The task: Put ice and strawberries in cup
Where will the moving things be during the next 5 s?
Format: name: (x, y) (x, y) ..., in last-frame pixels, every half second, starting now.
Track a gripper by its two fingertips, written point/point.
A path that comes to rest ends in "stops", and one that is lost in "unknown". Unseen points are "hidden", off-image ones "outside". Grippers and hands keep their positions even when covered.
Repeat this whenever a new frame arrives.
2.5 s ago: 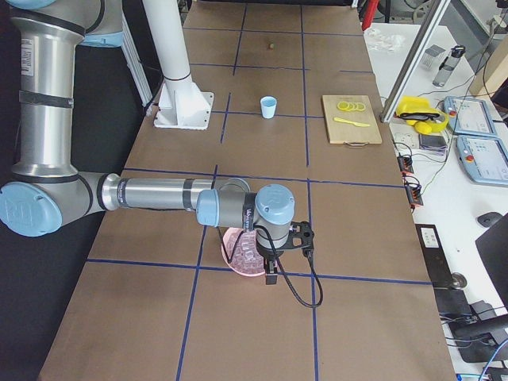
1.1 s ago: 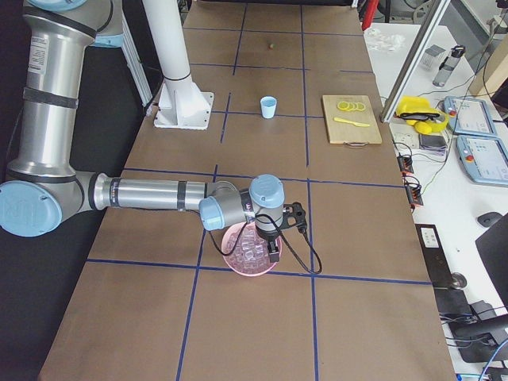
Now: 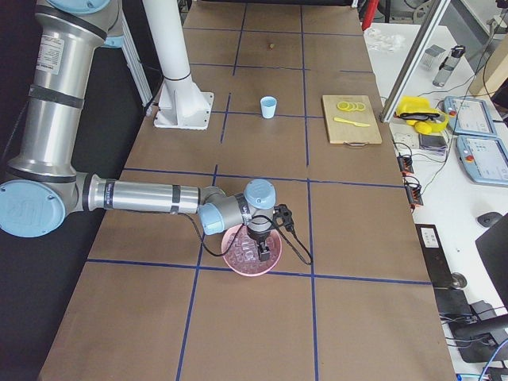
clear ice cube: (262, 255) (268, 246) (274, 237) (281, 228) (284, 190) (283, 152) (277, 129) (273, 111) (270, 96) hidden hidden
left gripper: (264, 260)/(259, 249) (270, 250)/(266, 242) (276, 240)/(272, 234) (282, 230)/(279, 227) (284, 192)/(283, 189) (283, 153)/(283, 150) (277, 130)/(277, 127) (273, 111)/(273, 109) (271, 99)/(270, 96) (274, 108)/(274, 104) (278, 117)/(277, 111)

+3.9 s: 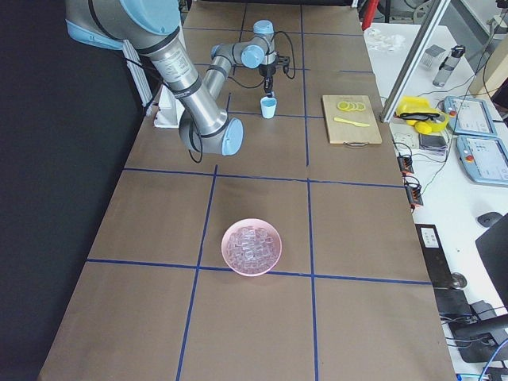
left gripper: (270, 97)/(269, 94) (273, 106)/(273, 102) (277, 115)/(277, 110) (281, 141)/(283, 134) (287, 183)/(291, 175) (279, 212)/(272, 201) (270, 235)/(250, 221) (265, 238)/(241, 228) (260, 242)/(235, 234) (259, 246)/(235, 239) (258, 250)/(236, 244)

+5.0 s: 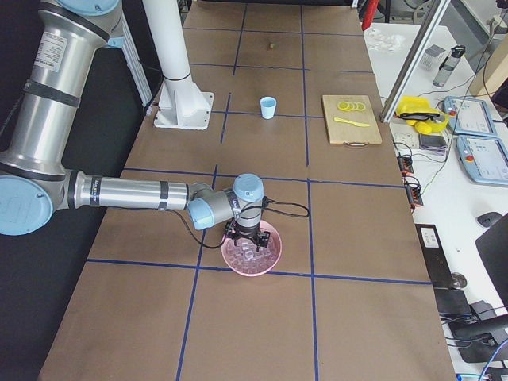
clear ice cube: (246, 248) (246, 248) (246, 248) (250, 246) (257, 243) (263, 241) (272, 212) (280, 183) (277, 151) (274, 118) (271, 94)
left gripper: (258, 250)/(236, 244) (255, 249)/(238, 245) (252, 249)/(240, 246) (253, 247)/(245, 245) (260, 245)/(253, 242) (266, 242)/(261, 239) (273, 214)/(271, 211) (280, 185)/(280, 182) (277, 153)/(277, 149) (274, 120)/(274, 117) (271, 97)/(271, 93)

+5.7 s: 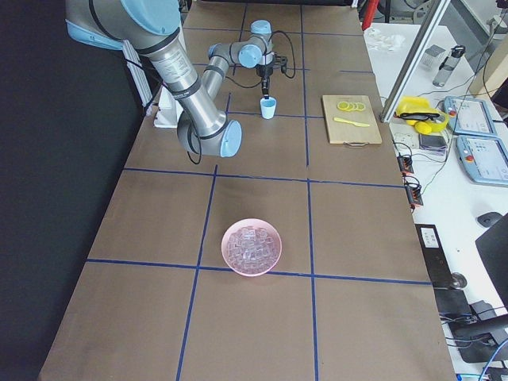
clear ice cube: (249, 256) (249, 256) (249, 256) (249, 256) (249, 256) (249, 256) (249, 256) (250, 255) (252, 253) (255, 252) (267, 231)
left gripper: (266, 100)/(266, 95) (271, 125)/(272, 120) (276, 150)/(277, 144) (281, 176)/(283, 168) (273, 213)/(268, 204) (264, 251)/(253, 240) (258, 260)/(248, 248) (255, 264)/(246, 252) (256, 259)/(249, 251) (257, 255)/(252, 249) (269, 232)/(265, 229)

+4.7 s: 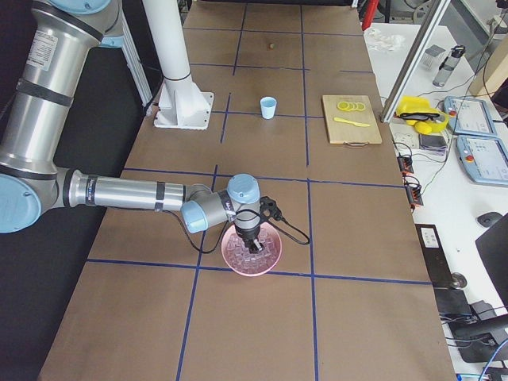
clear ice cube: (256, 251) (277, 214) (284, 172) (282, 128) (276, 106) (271, 98) hidden hidden hidden hidden hidden
left gripper: (258, 252)/(253, 248) (279, 215)/(275, 212) (285, 174)/(283, 171) (282, 130)/(281, 127) (276, 108)/(276, 104) (270, 99)/(270, 96) (268, 100)/(267, 96) (269, 101)/(268, 96) (282, 117)/(282, 111) (304, 149)/(306, 142) (326, 181)/(329, 173)

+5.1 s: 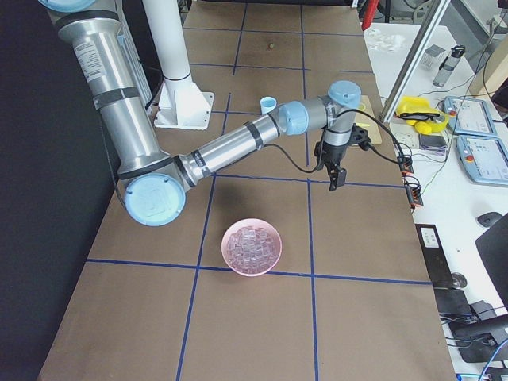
left gripper: (333, 190)/(337, 183) (305, 253)/(303, 241) (275, 282)/(274, 269) (268, 288)/(267, 275) stops
right gripper: outside outside outside outside (273, 36)/(273, 32) (271, 41)/(271, 37) (270, 44)/(270, 39) (270, 46)/(270, 42) (270, 47)/(270, 44) (273, 47)/(273, 44) (275, 47)/(275, 44)

